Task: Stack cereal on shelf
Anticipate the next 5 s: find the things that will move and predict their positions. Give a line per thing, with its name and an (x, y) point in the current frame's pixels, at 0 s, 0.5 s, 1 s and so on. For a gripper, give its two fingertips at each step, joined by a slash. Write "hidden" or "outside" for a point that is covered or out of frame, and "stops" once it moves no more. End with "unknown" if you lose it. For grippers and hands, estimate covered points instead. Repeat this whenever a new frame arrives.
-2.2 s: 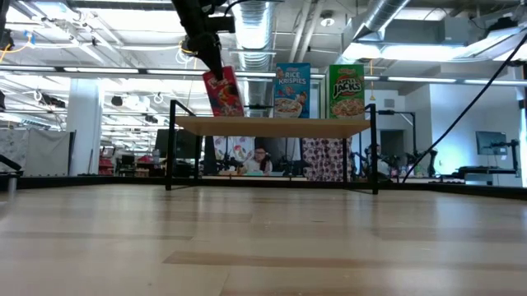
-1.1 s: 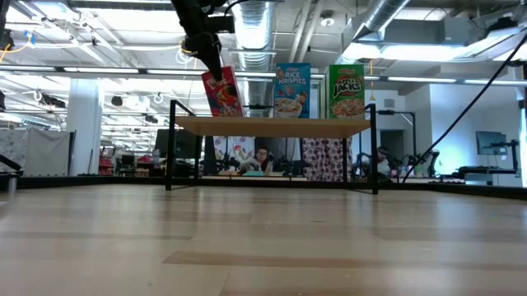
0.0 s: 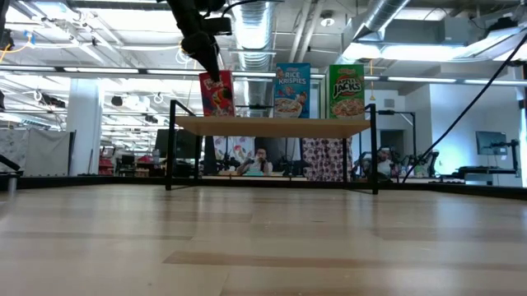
robot's left gripper: (220, 72)/(219, 72) (222, 72)/(219, 71) (224, 70)/(223, 70) (222, 64)/(220, 63) (209, 55)/(206, 52) (205, 81)/(202, 77) (212, 91)/(210, 89) (216, 89)/(215, 88) (217, 89)/(216, 88) (211, 84)/(210, 82) (194, 76)/(194, 71)

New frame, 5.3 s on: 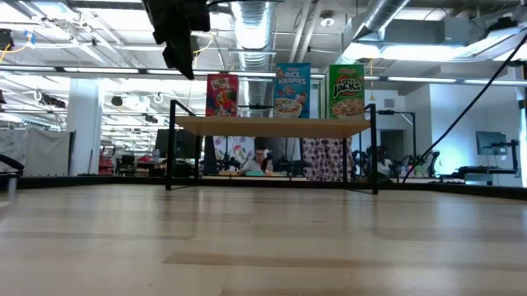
robot's left gripper: (194, 69)/(192, 55) (195, 48)/(189, 26) (182, 33)/(175, 6) (170, 18)/outside (169, 17)/outside (172, 21)/outside (173, 21)/outside (182, 16)/outside (186, 16)/outside stops

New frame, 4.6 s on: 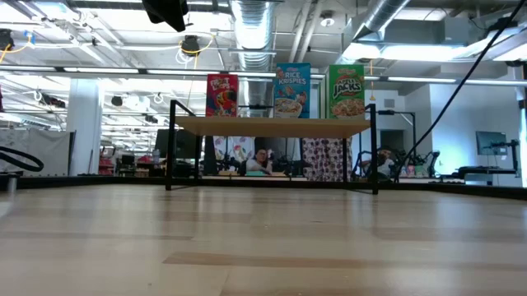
pinkish-red Froot Loops box: hidden hidden hidden hidden hidden hidden (499, 35) (411, 26) (322, 14) (295, 10) (286, 8)
robot's left gripper: (187, 17)/outside (187, 17)/outside (187, 17)/outside (187, 17)/outside (188, 17)/outside (188, 18)/outside (187, 31)/(181, 10) (206, 20)/outside outside outside outside
robot's right gripper: outside outside outside outside outside outside outside outside/(388, 5) outside outside outside

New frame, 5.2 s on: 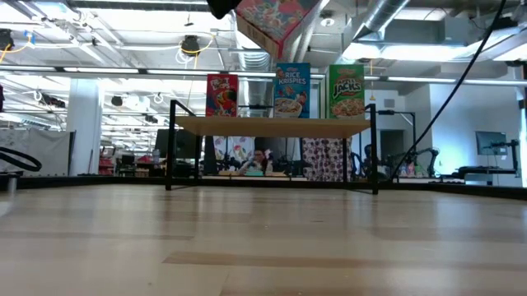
pinkish-red Froot Loops box: (283, 7) (273, 2) (270, 1) (269, 1) (268, 1) (265, 2) (256, 5) (236, 4) (223, 11) (225, 43) (225, 77)
robot's left gripper: outside outside outside outside outside outside (255, 0)/outside outside (219, 0)/outside (214, 41)/(217, 34) (218, 74)/(221, 67)

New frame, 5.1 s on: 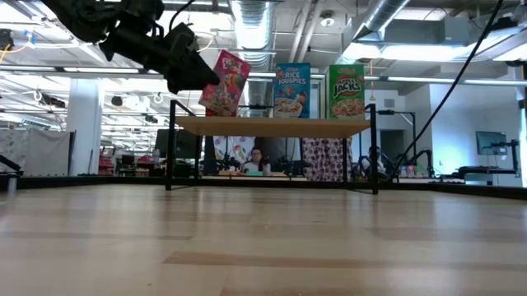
robot's left gripper: (218, 78)/(221, 71) (211, 86)/(215, 79) (209, 89)/(213, 83) (209, 90)/(213, 84) (210, 90)/(213, 82) (209, 92)/(213, 83) (209, 91)/(214, 82) (209, 91)/(214, 82) (210, 91)/(214, 82) (213, 84)/(215, 79) (213, 84)/(215, 80)

